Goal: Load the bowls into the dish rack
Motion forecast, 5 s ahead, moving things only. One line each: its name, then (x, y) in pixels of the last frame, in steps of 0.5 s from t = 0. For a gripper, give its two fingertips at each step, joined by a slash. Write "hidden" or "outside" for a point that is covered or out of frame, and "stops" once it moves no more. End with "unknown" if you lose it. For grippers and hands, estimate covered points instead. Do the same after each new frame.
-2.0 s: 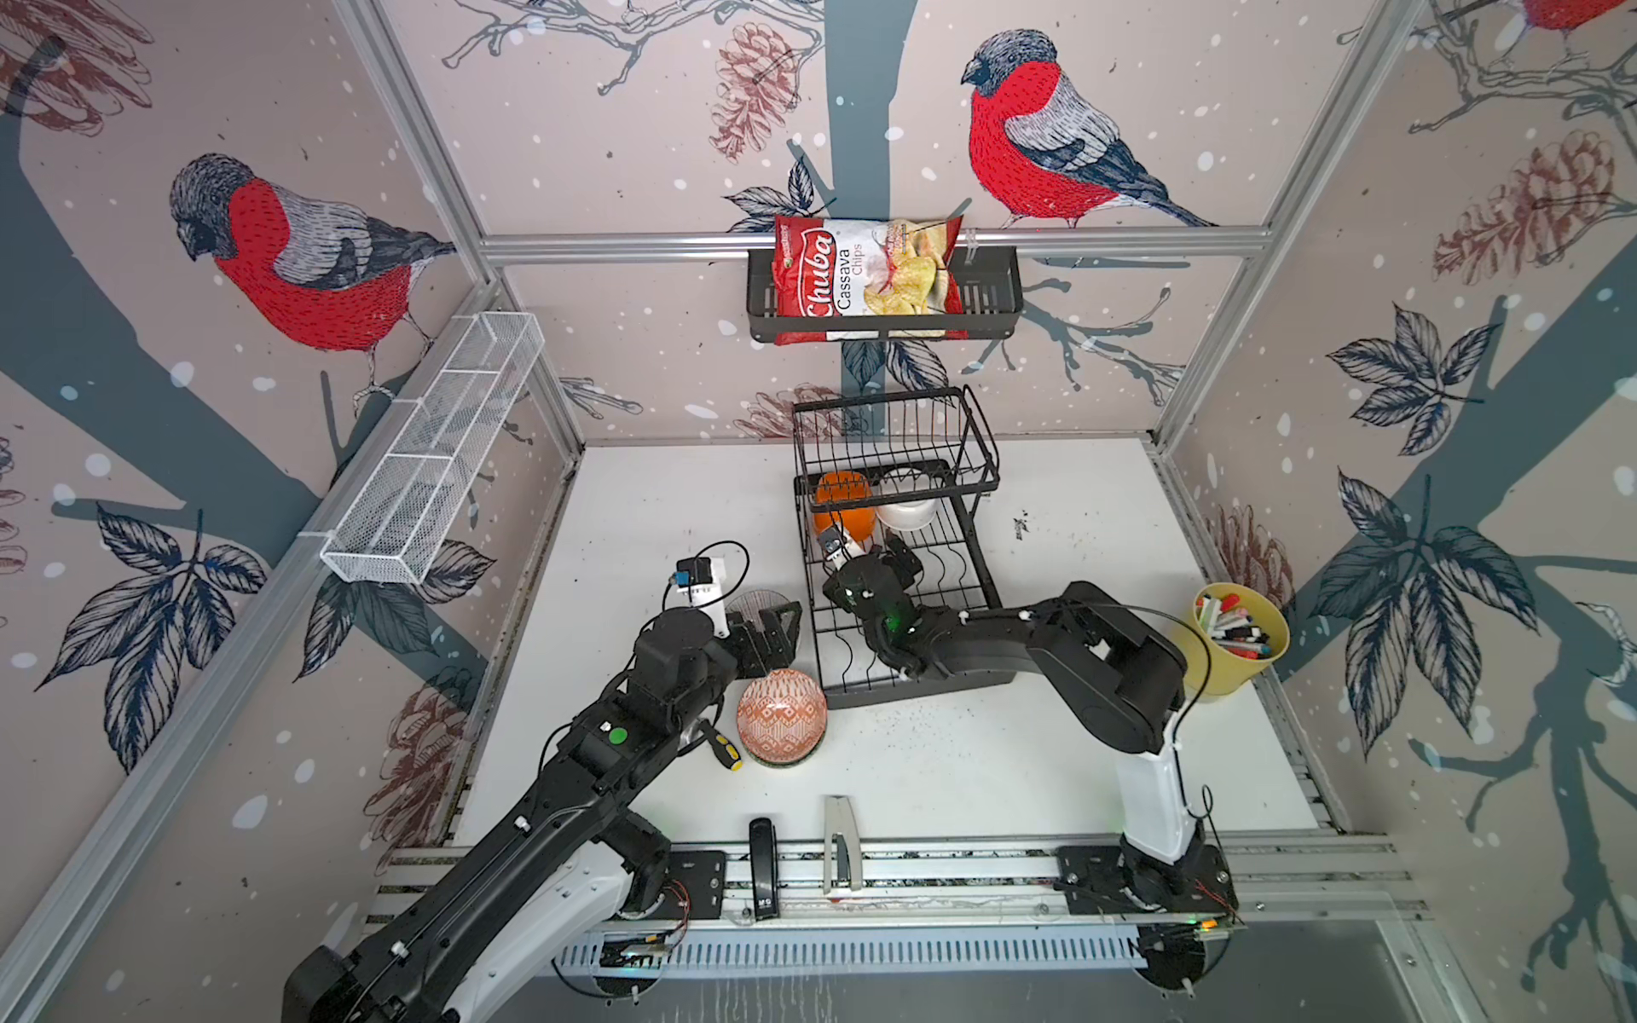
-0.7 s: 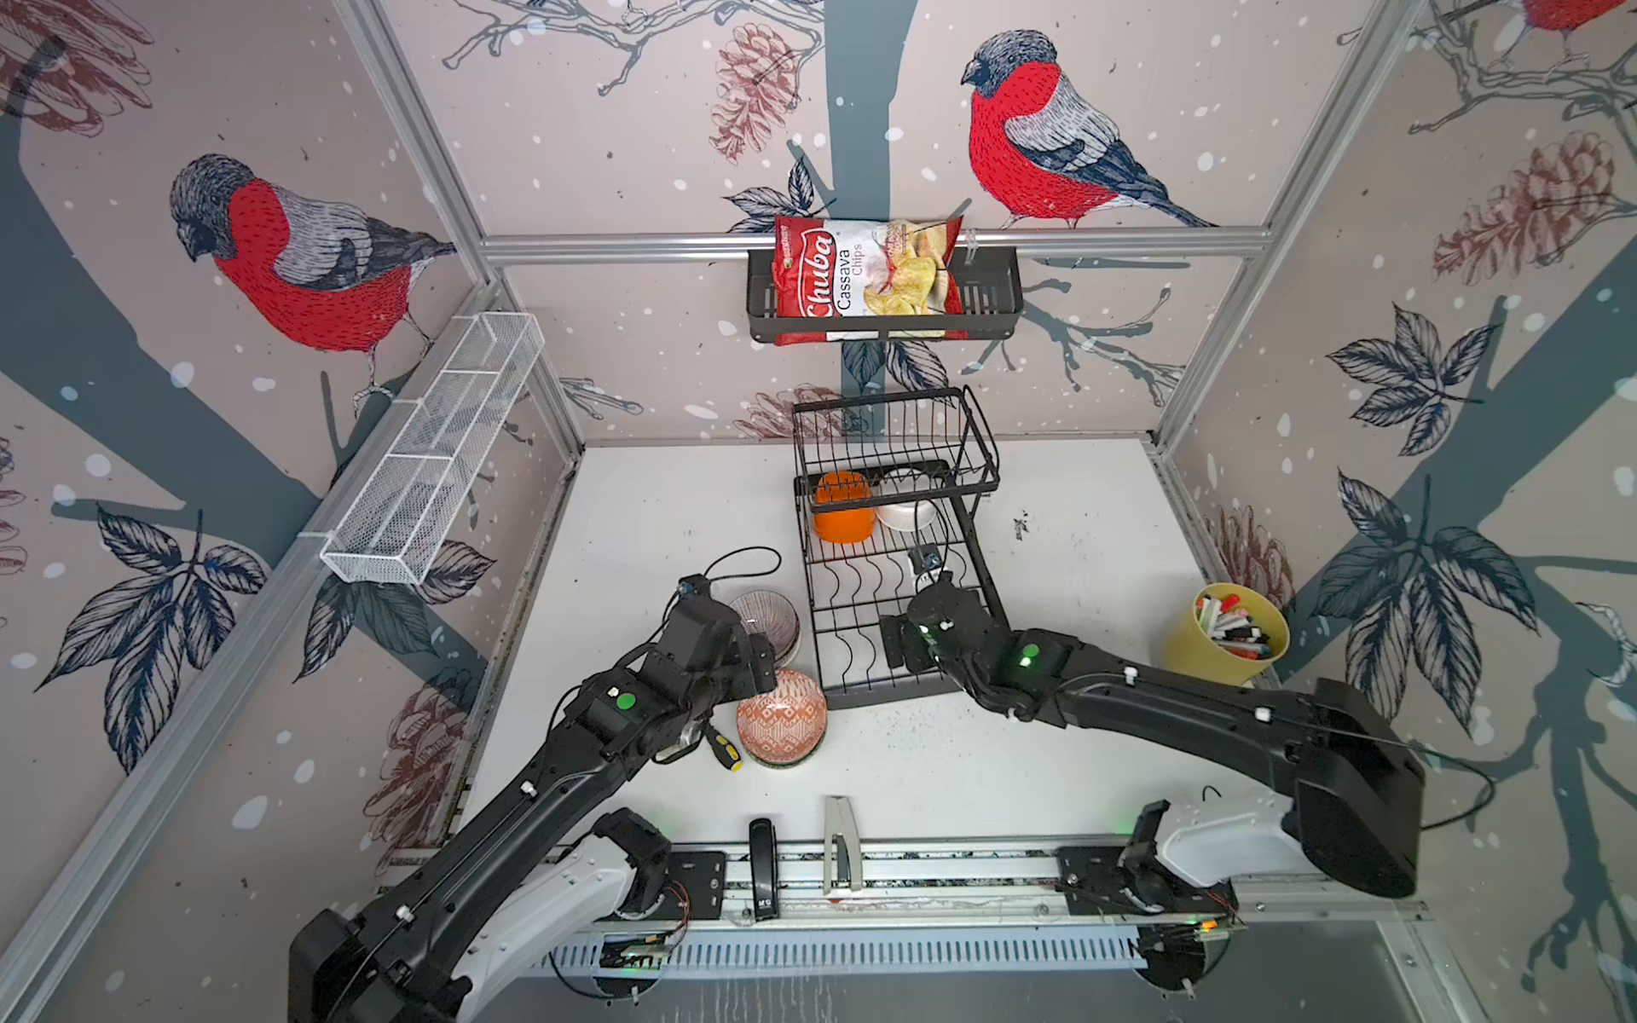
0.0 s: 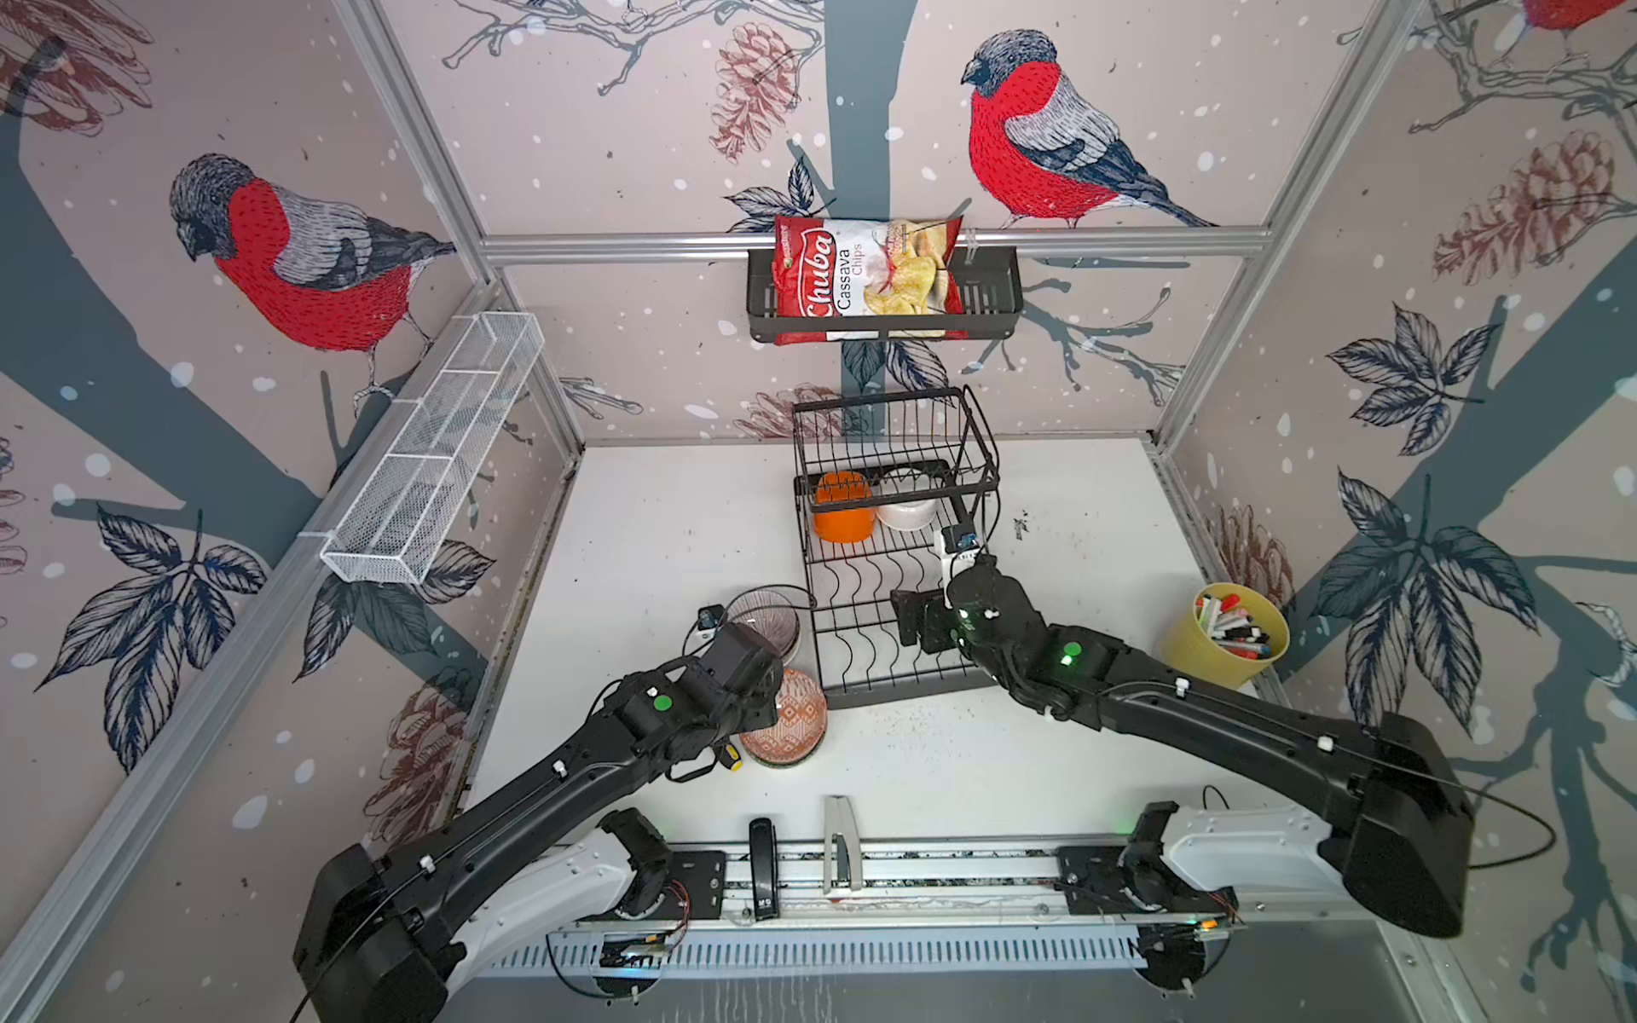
red and blue patterned bowl: (783, 716) (783, 716) (783, 712) (785, 709) (788, 706) (791, 701) (799, 688) (809, 675) (816, 668) (823, 662) (838, 649)
robot's left gripper: (723, 700)/(768, 692) (731, 708)/(757, 702) (740, 706)/(751, 703) (745, 707)/(751, 706) (748, 704)/(752, 703) (751, 699)/(754, 699) (756, 684)/(760, 683) (768, 672)/(772, 671) (777, 662)/(780, 662) (782, 659)/(785, 659) (771, 643)/(815, 640)
robot's right gripper: (893, 595)/(952, 582) (885, 593)/(941, 580) (877, 595)/(932, 582) (875, 598)/(930, 584) (868, 605)/(923, 589) (856, 608)/(910, 590) (833, 628)/(881, 604) (831, 654)/(862, 634) (844, 647)/(854, 640) (850, 640)/(853, 638) (865, 627)/(868, 625)

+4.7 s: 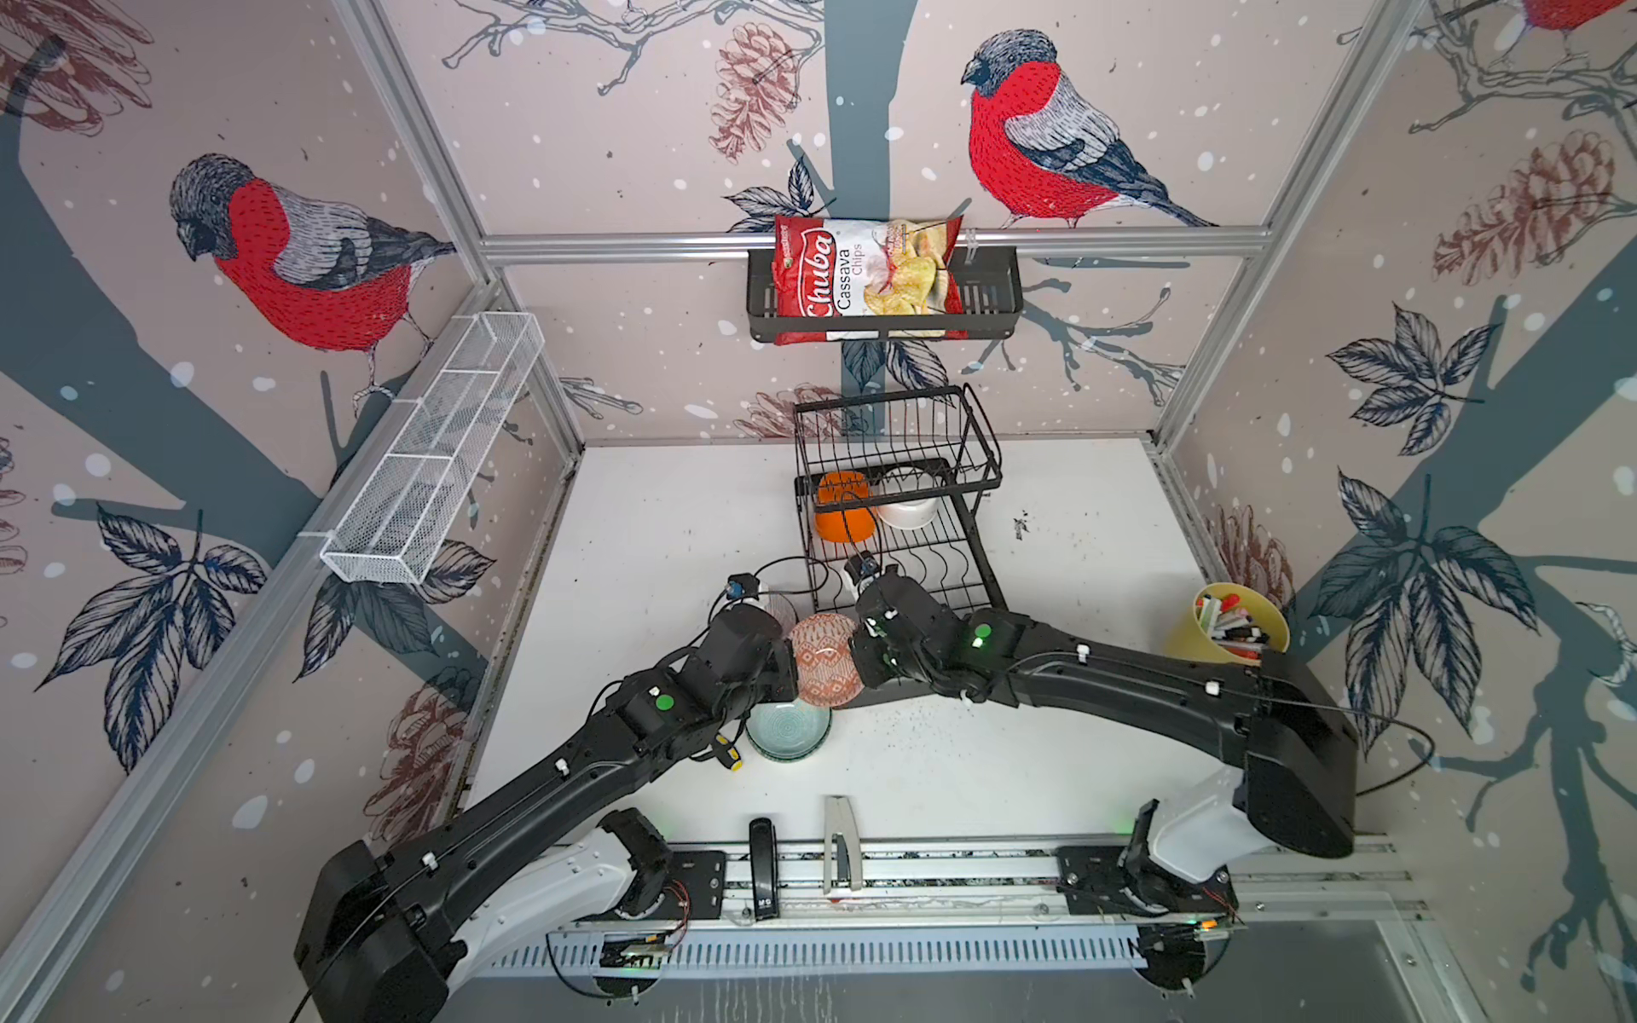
red and blue patterned bowl: (826, 660) (847, 642) (883, 621) (902, 605) (921, 584) (934, 564) (939, 554) stops
robot's left gripper: (784, 654)/(790, 653) (765, 642)/(824, 637) stops
robot's right gripper: (854, 636)/(858, 634) (880, 622)/(883, 620) (926, 599)/(930, 598) (947, 576)/(950, 574) (961, 556)/(964, 555) (967, 543)/(971, 541) (961, 540)/(964, 538) (962, 540)/(965, 539) (961, 535)/(963, 534) (956, 533)/(958, 532) (945, 537)/(948, 535)

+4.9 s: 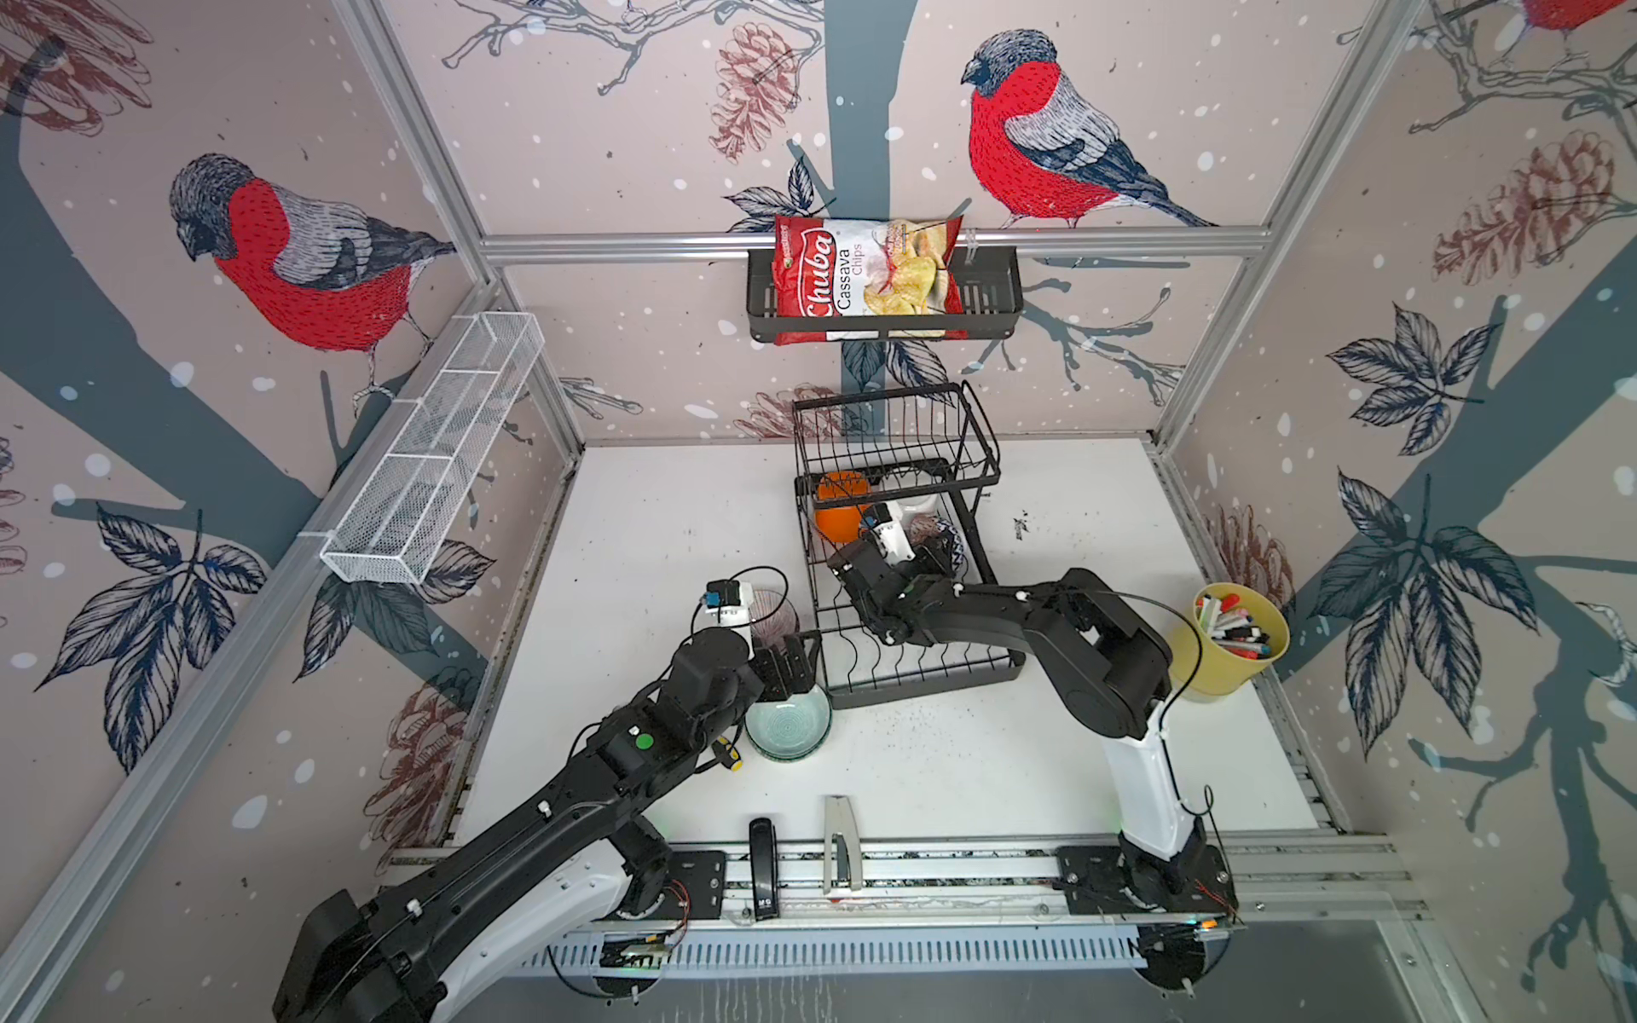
robot's left gripper: (762, 641)/(818, 635) (762, 641)/(818, 635) (762, 641)/(818, 636) (759, 642)/(816, 636) (758, 646)/(814, 638) (754, 651)/(810, 641) (747, 661)/(806, 648) (736, 683)/(798, 668) (736, 708)/(786, 698) (746, 719)/(781, 712) (748, 713)/(773, 708)
robot's right gripper: (947, 537)/(949, 535) (936, 540)/(945, 535) (919, 550)/(956, 529) (911, 552)/(959, 530) (905, 561)/(959, 541) (890, 586)/(946, 564) (868, 611)/(926, 585) (862, 625)/(918, 597) (867, 628)/(922, 600) (868, 635)/(923, 607) (866, 641)/(920, 613)

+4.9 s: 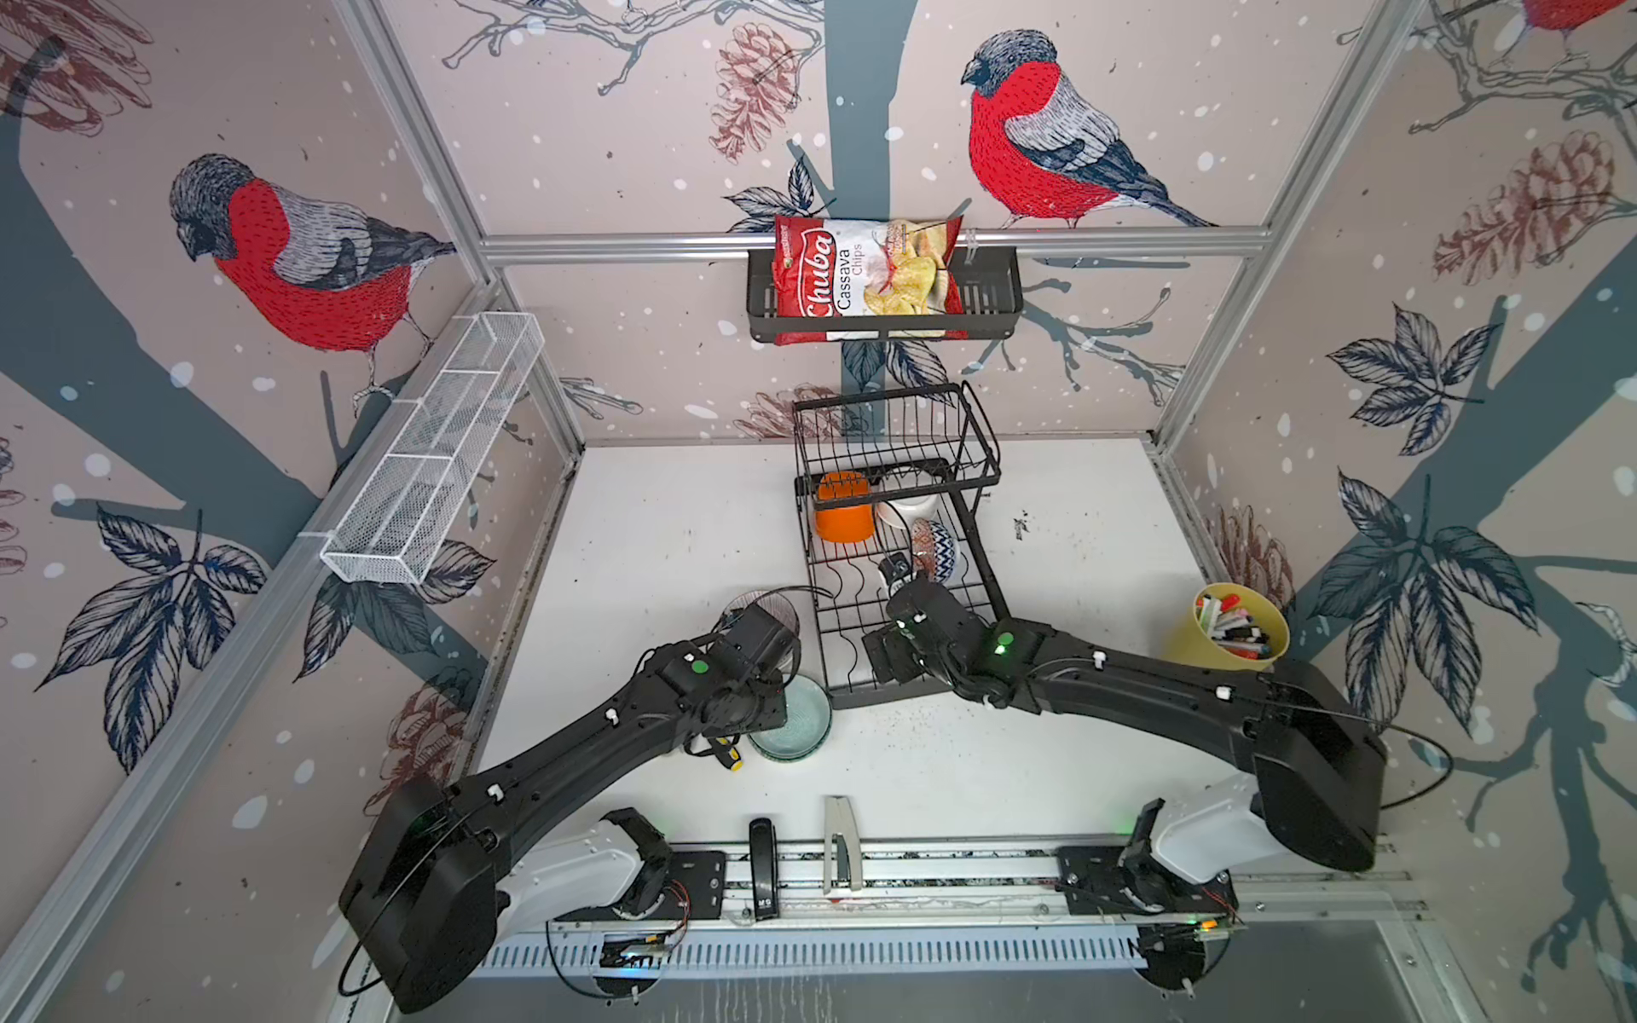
pale green bowl: (788, 719) (788, 717) (790, 715) (793, 711) (798, 703) (813, 685) (829, 662) (844, 652) (850, 643) (856, 633) (872, 618)
robot's left gripper: (747, 712)/(777, 706) (749, 716)/(764, 713) (751, 715)/(756, 714) (753, 712)/(758, 712) (757, 698)/(760, 698) (771, 683)/(775, 683) (788, 657)/(791, 657) (803, 646)/(806, 646) (810, 637)/(813, 637) (817, 632)/(820, 632) (796, 625)/(850, 624)
robot's right gripper: (867, 641)/(921, 612) (865, 644)/(918, 616) (863, 647)/(915, 618) (861, 647)/(913, 618) (860, 644)/(912, 615) (842, 646)/(891, 616) (856, 648)/(893, 626) (868, 635)/(898, 621) (878, 625)/(893, 619) (885, 619)/(889, 617) (909, 599)/(914, 598)

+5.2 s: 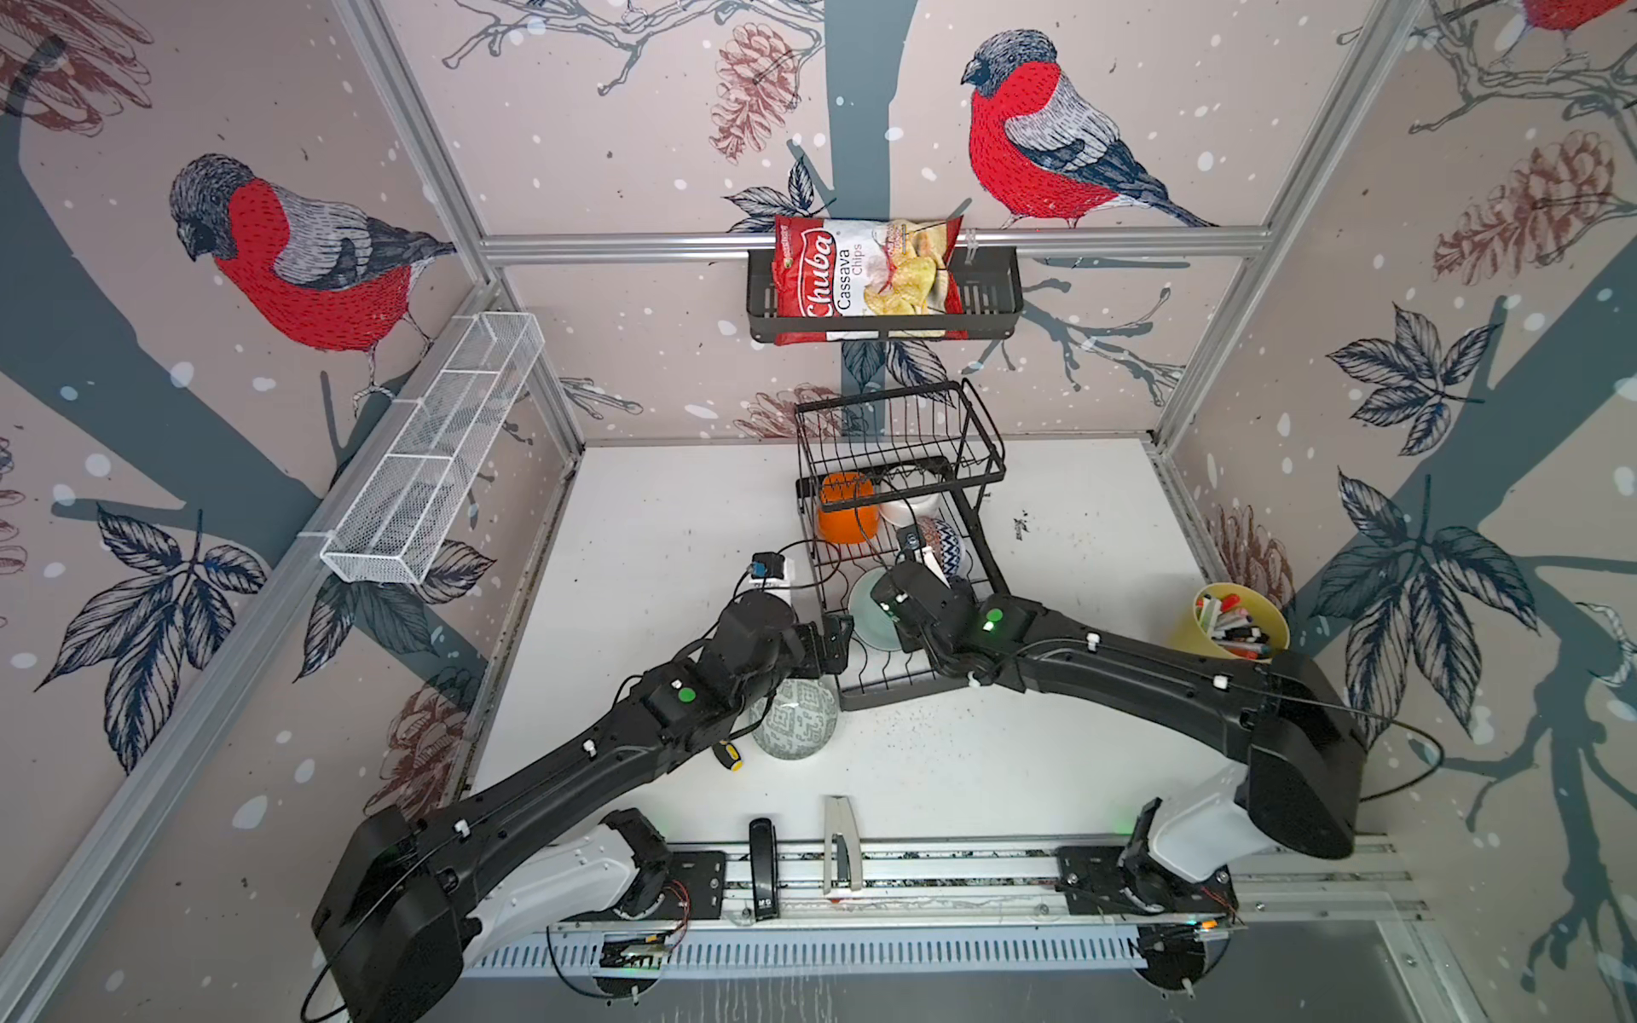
pale green bowl: (880, 611) (884, 603) (888, 588) (893, 575) hidden hidden hidden hidden hidden hidden hidden
robot's right gripper: (919, 593)/(923, 592) (920, 577)/(924, 575) (917, 563)/(920, 561) (914, 552)/(917, 550) (918, 544)/(921, 541) (921, 533)/(924, 531) (919, 533)/(921, 531) (910, 536)/(913, 534) (902, 545)/(911, 538) (892, 554)/(916, 534) (879, 555)/(914, 531)

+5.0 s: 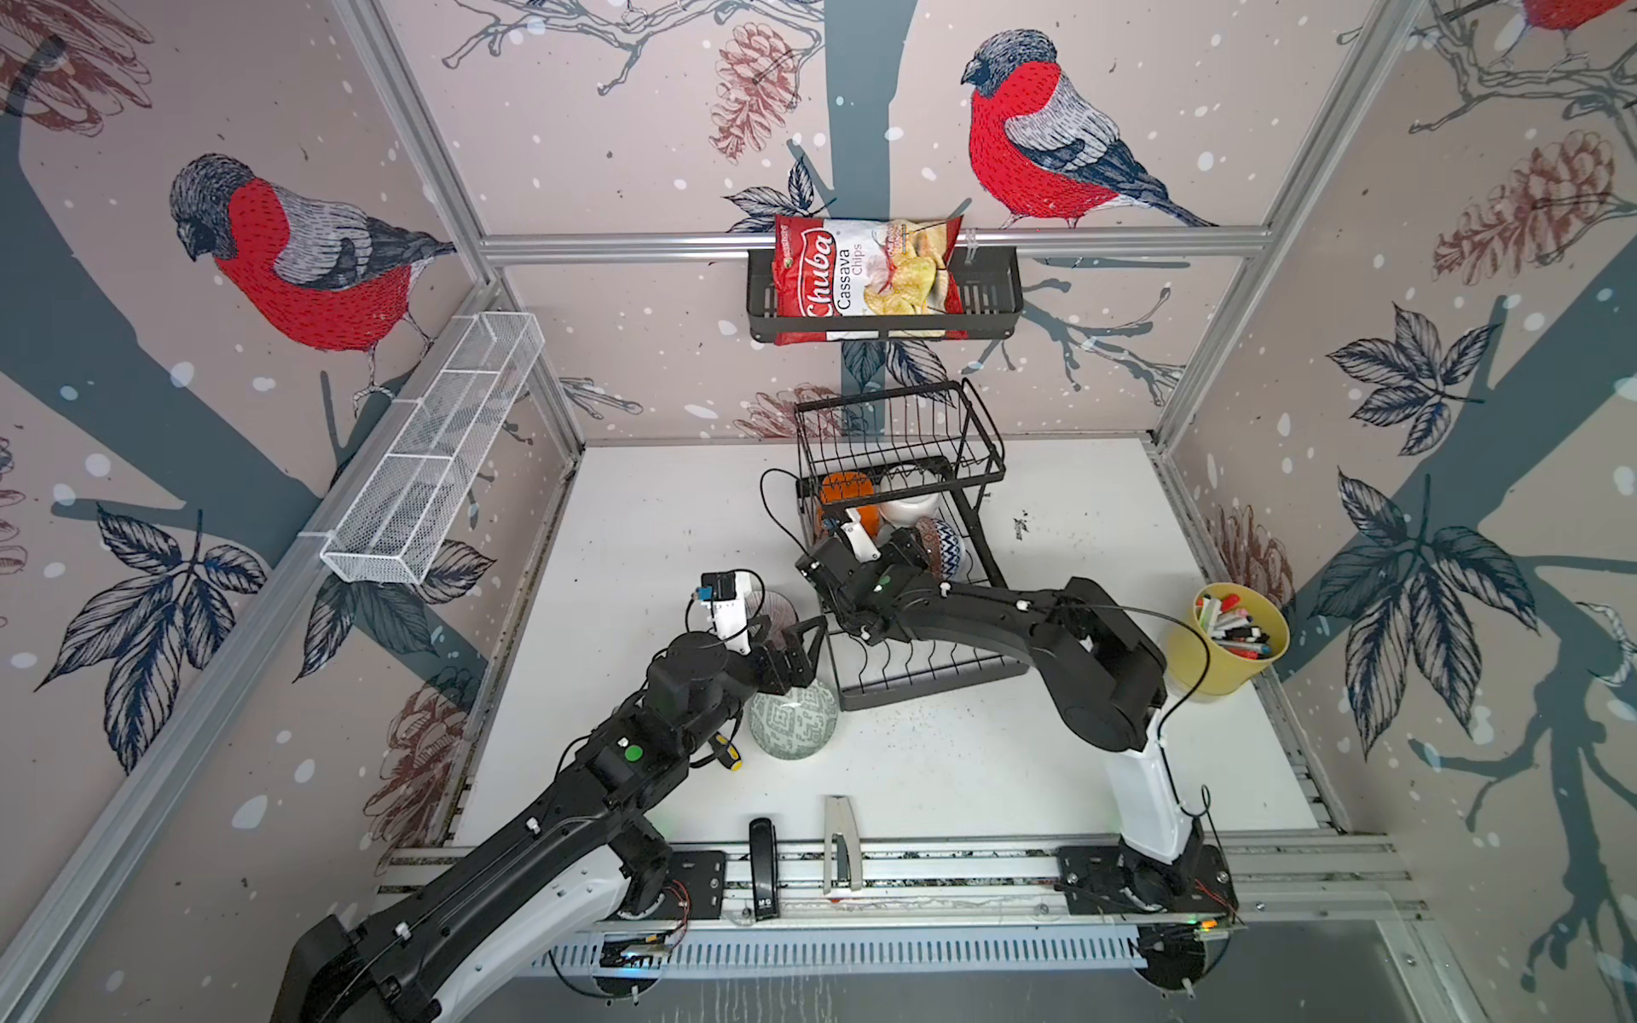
robot's left gripper: (770, 618)/(824, 620) (760, 620)/(814, 621) (749, 636)/(804, 630) (742, 656)/(798, 645) (738, 684)/(794, 670) (743, 702)/(791, 691) (746, 717)/(780, 709) (757, 717)/(772, 713) (761, 714)/(765, 713) (762, 710)/(767, 709) (770, 704)/(774, 703)
robot's right gripper: (878, 556)/(914, 531) (883, 565)/(922, 541) (880, 569)/(926, 545) (887, 584)/(934, 561) (902, 575)/(957, 556) (908, 588)/(969, 570) (903, 594)/(962, 575) (899, 595)/(958, 576) (893, 595)/(952, 576) stops

